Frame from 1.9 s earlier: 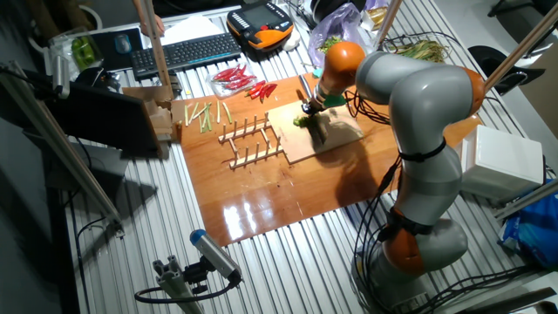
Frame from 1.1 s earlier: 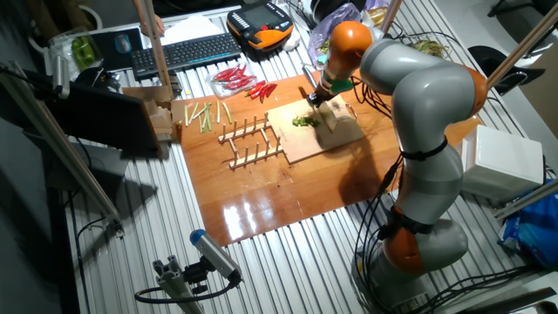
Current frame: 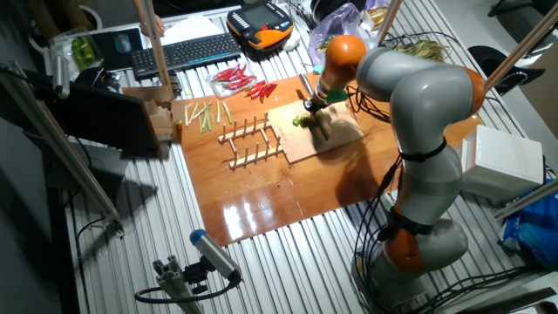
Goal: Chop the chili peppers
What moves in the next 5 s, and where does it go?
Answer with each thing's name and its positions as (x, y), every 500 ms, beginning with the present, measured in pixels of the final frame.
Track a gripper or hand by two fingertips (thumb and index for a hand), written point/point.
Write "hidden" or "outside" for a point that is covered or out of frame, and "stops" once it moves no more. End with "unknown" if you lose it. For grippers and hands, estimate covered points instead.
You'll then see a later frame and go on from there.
steel cleaver knife: (315, 109) (315, 111) (316, 109) (315, 104) (311, 104) (306, 104) (305, 103) (304, 103) (294, 104) (281, 106) (270, 109)
gripper: (310, 113)/(310, 113) (310, 115)/(311, 115) (309, 116)/(309, 116) (308, 103)/(309, 103) (301, 105)/(302, 105) (299, 107)/(299, 107) (299, 107)/(300, 106) (299, 107)/(299, 107) (289, 98)/(290, 98) (278, 104)/(278, 104) (267, 112)/(267, 112)

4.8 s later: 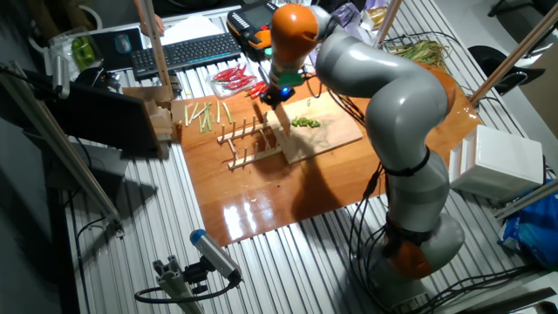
steel cleaver knife: (276, 106) (261, 112) (261, 117) (262, 120) (261, 123) stops
gripper: (271, 108)/(272, 108) (264, 115)/(265, 115) (266, 121)/(266, 120) (264, 124)/(264, 123) (263, 127)/(263, 127) (262, 128)/(263, 128) (262, 131)/(263, 131) (262, 132)/(264, 131) (260, 130)/(267, 128) (259, 124)/(272, 121) (268, 111)/(274, 110)

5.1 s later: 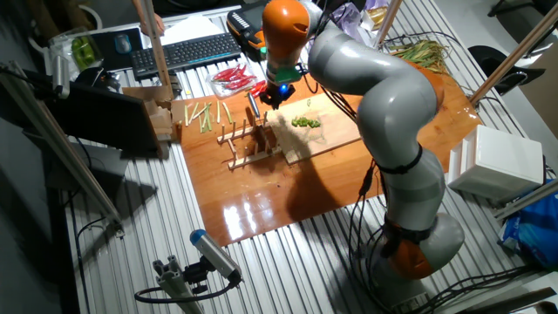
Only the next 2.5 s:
human hand: (164, 28)/(161, 35) (180, 18)/(175, 27) (188, 28)/(184, 37) (196, 38)/(193, 48) (199, 41)/(196, 51) (216, 39)/(214, 48)
gripper: (270, 110)/(275, 109) (286, 101)/(286, 101) stops

